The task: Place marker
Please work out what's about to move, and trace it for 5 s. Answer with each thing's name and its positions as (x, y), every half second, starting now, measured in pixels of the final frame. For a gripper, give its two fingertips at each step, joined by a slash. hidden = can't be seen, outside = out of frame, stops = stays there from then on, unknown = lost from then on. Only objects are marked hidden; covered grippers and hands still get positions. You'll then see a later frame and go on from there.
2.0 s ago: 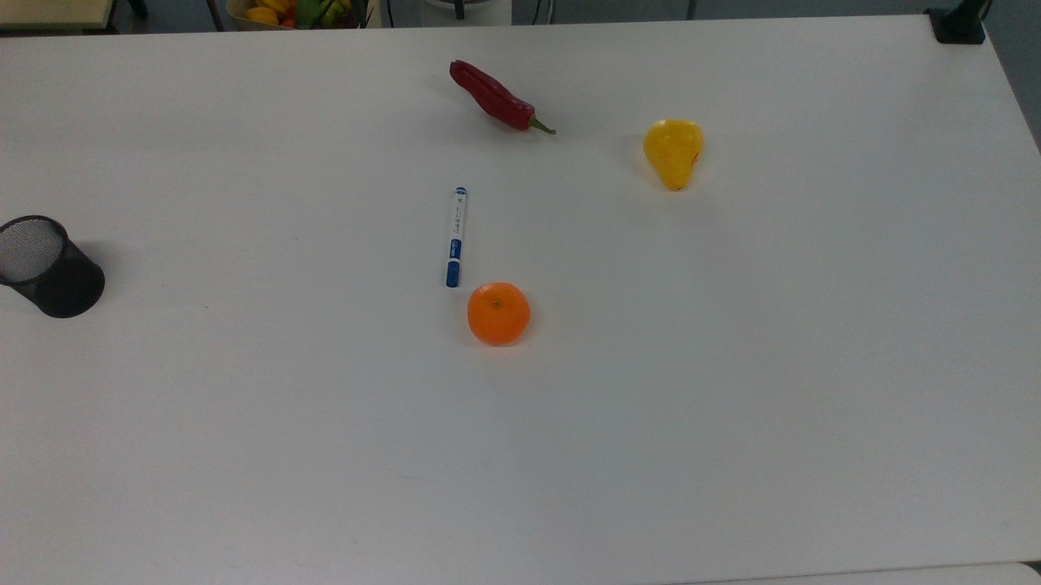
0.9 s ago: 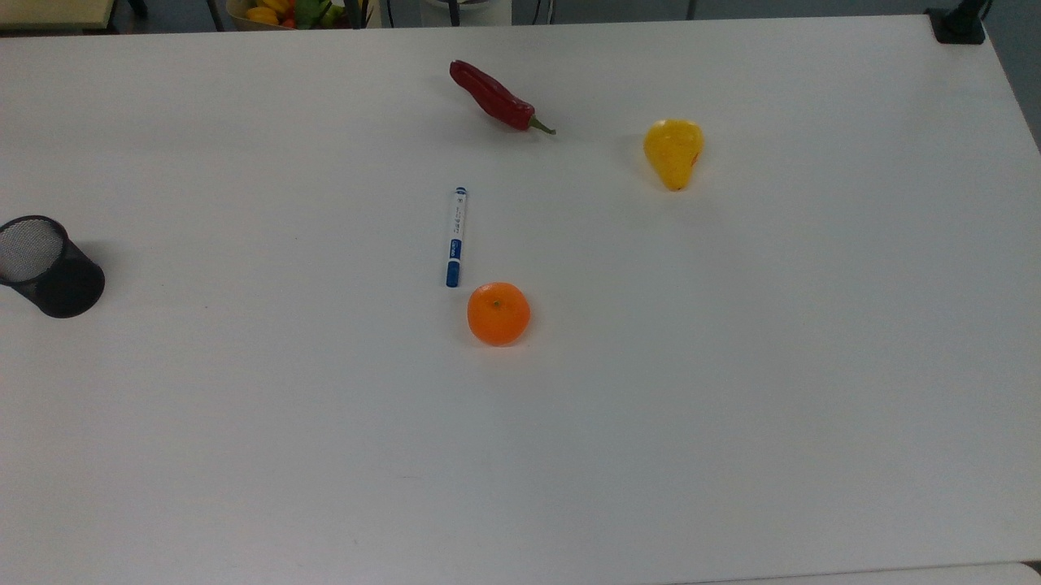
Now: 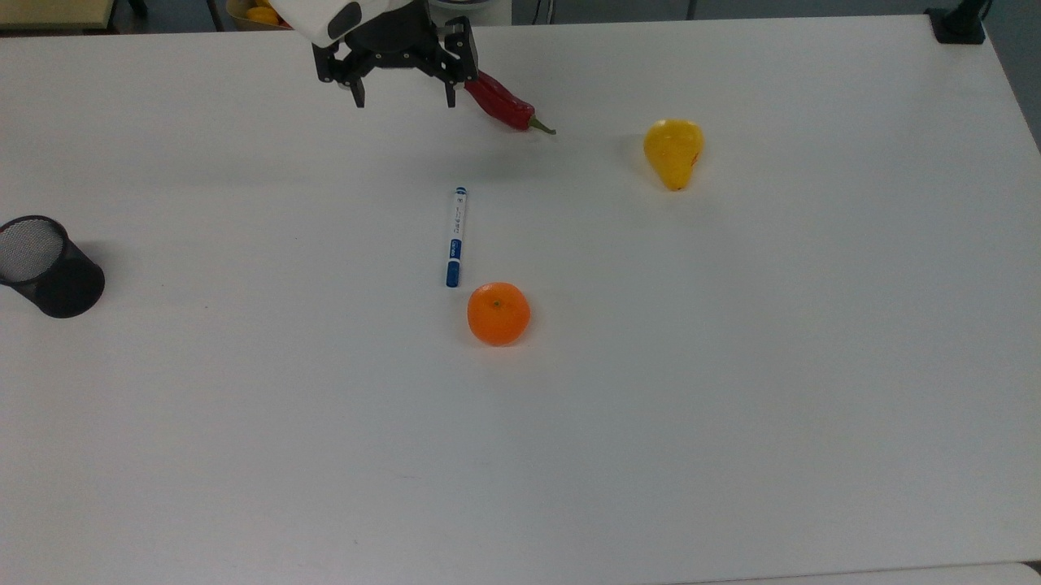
blue and white marker: (457, 237) (457, 237) (457, 237) (457, 237) (454, 237) (446, 237) (442, 237) (419, 226) (397, 154) (377, 48) (338, 6)
gripper: (365, 102)/(447, 101) (374, 154)/(450, 153) (384, 186)/(455, 186) (411, 224)/(478, 224) (416, 233)/(481, 239) (437, 245)/(456, 247) (440, 247)/(452, 248) (417, 238)/(430, 240) (396, 179)/(410, 181) (376, 75)/(390, 77) (332, 20)/(347, 21)

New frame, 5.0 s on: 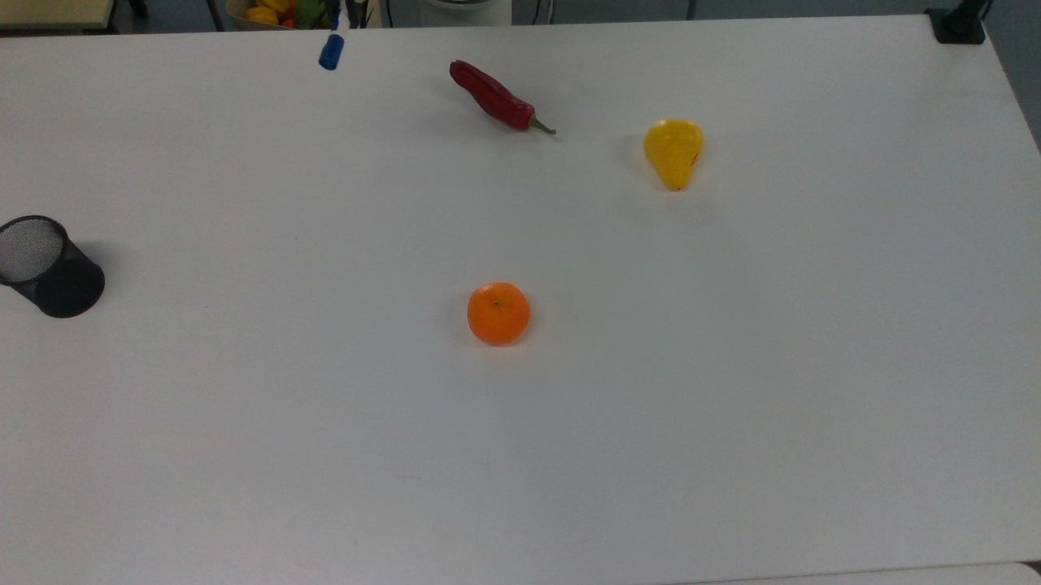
blue and white marker: (348, 5) (209, 22) (81, 90) (12, 155) (2, 200) (2, 229) (10, 250) (23, 258) (30, 263) stops
gripper: (337, 21)/(352, 22) (195, 32)/(209, 36) (64, 110)/(76, 116) outside outside outside outside outside/(26, 273) outside/(6, 258) outside/(40, 185) (197, 35)/(266, 64)

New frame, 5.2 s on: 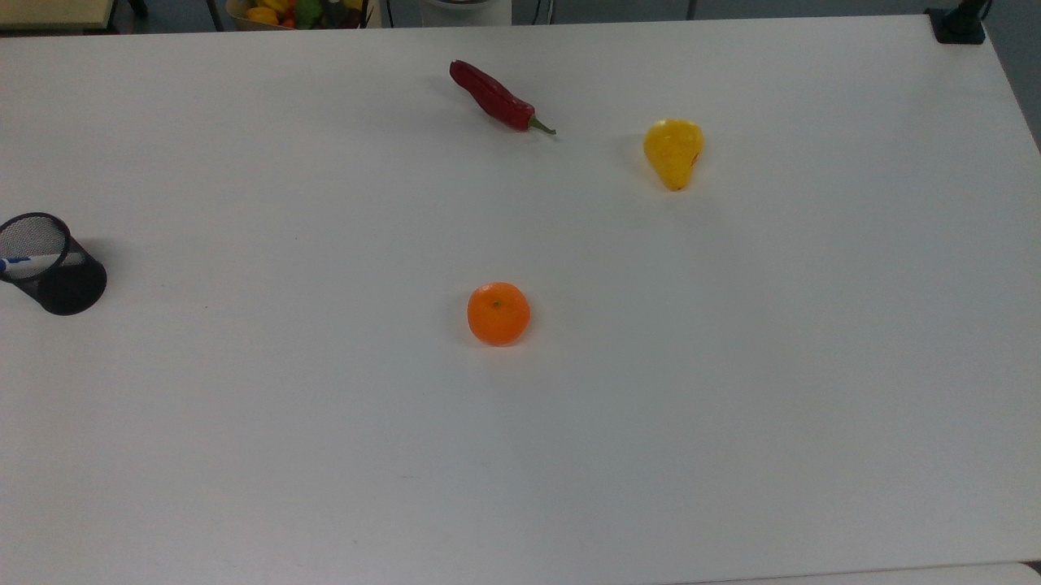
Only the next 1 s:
gripper: outside/(333, 23) (356, 4)/(445, 11) (381, 26)/(472, 16)

